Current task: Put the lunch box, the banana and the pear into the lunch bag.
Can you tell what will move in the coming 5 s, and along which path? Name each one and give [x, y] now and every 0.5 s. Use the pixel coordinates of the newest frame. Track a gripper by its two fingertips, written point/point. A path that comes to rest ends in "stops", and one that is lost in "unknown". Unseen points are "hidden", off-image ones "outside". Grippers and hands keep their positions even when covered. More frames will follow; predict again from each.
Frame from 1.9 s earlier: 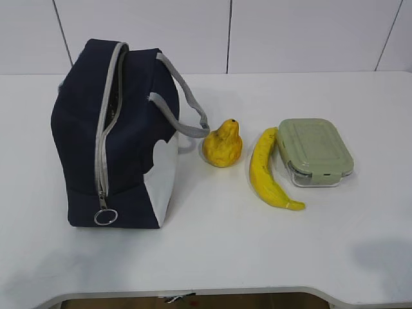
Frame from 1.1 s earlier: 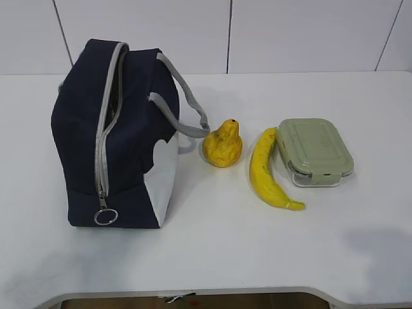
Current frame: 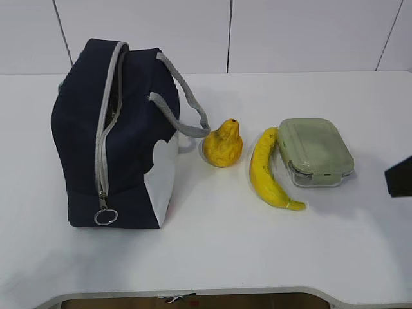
robot's right gripper: [388, 190]/outside [356, 127]/[385, 140] [328, 128]/[352, 142] [364, 130]/[386, 145] [370, 128]/[389, 142] [365, 122]/[383, 137] [351, 121]/[367, 139] [341, 134]/[356, 152] [335, 135]/[349, 152] [319, 139]/[333, 155] [319, 140]/[331, 154]

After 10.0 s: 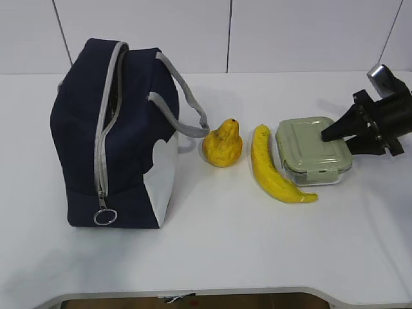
glass lunch box with green lid: [313, 151] [318, 144] [320, 128] [320, 112] [285, 82] [273, 53] [255, 46] [228, 41] [200, 35] [191, 33] [191, 32]
robot's right gripper: [324, 139]/[336, 151] [330, 131]/[342, 144] [333, 119]/[346, 133] [330, 97]/[343, 113] [297, 61]/[308, 81] [291, 37]/[301, 60] [271, 25]/[279, 53] [231, 23]/[241, 54] [216, 12]/[224, 47] stops

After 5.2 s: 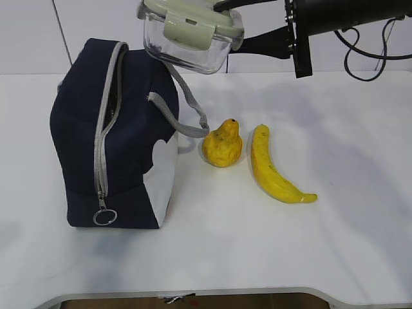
navy lunch bag: [116, 136] [116, 136] [116, 136] [116, 136] [116, 136] [116, 136] [116, 138] [109, 126] [101, 114] [97, 113] [96, 115]
glass lunch box with green lid: [191, 32] [191, 32] [186, 34] [169, 35] [170, 27] [159, 27] [153, 27] [155, 28] [158, 49] [147, 82] [132, 94]
robot's left gripper: outside outside outside outside/[1, 68] [33, 59]/[49, 48] [73, 76]/[87, 66] [85, 83]/[85, 82] [85, 66]/[86, 65] [88, 39]/[88, 39] [88, 35]/[88, 35] [103, 40]/[103, 40]
robot's right gripper: [215, 11]/[224, 45] [215, 11]/[224, 45] [213, 12]/[222, 45] [194, 8]/[203, 42] [195, 2]/[205, 35] outside/[191, 32] outside/[192, 30] [185, 0]/[196, 29] [178, 21]/[189, 46] [174, 70]/[186, 90] [137, 77]/[151, 97]

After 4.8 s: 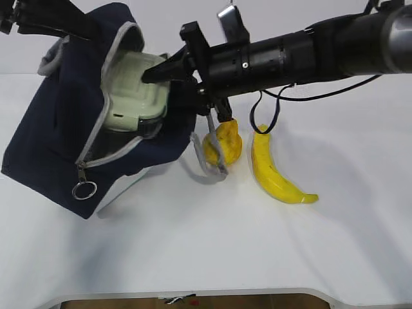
navy lunch bag: [95, 114] [98, 116] [95, 127] [94, 131] [95, 132] stops
glass lunch box with green lid: [134, 93] [130, 94] [126, 117] [124, 132] [123, 138] [121, 146] stops
robot's left gripper: [97, 37]/[98, 37] [104, 41]/[105, 40] [112, 55]/[113, 55] [116, 65]/[116, 65] [118, 67]/[118, 67] stops
robot's right gripper: [143, 79]/[156, 101] [143, 76]/[156, 95] [135, 107]/[147, 124] [136, 121]/[149, 137] [139, 129]/[154, 144] [136, 130]/[151, 148] [147, 111]/[162, 128] [166, 110]/[184, 121] [248, 99]/[273, 97] [254, 114]/[280, 110] [253, 140]/[277, 135]

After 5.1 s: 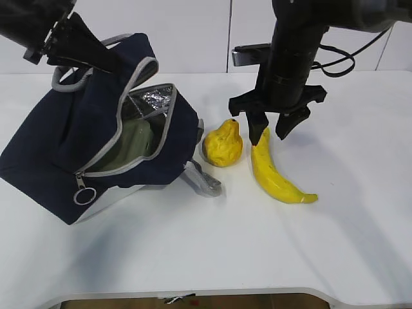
navy lunch bag: [97, 133] [97, 133] [97, 133] [97, 133] [97, 133] [98, 133] [100, 127] [107, 124] stops
glass lunch box with green lid: [120, 147] [120, 147] [120, 147] [120, 147] [120, 147] [121, 147] [126, 147] [134, 143] [137, 142] stops
yellow banana: [272, 172] [272, 172] [272, 172] [274, 171] [267, 135] [214, 99] [176, 100] [161, 123] [144, 127] [144, 119] [142, 119]
robot's left gripper: [116, 70]/[117, 70] [116, 70]/[117, 70] [116, 70]/[117, 70] [116, 70]/[117, 70] [116, 70]/[117, 70] [116, 69]/[117, 69] [125, 44]/[126, 44] [128, 39]/[128, 38] [128, 44]/[128, 44] [128, 45]/[128, 44] [127, 48]/[127, 47]
robot's right gripper: [253, 142]/[277, 137] [251, 159]/[275, 154] [251, 167]/[274, 162] [253, 174]/[268, 171] [246, 134]/[261, 131] [188, 85]/[204, 88] [154, 91]/[171, 96] [140, 114]/[156, 119] [119, 115]/[133, 122] [118, 107]/[132, 114] [114, 105]/[128, 114]

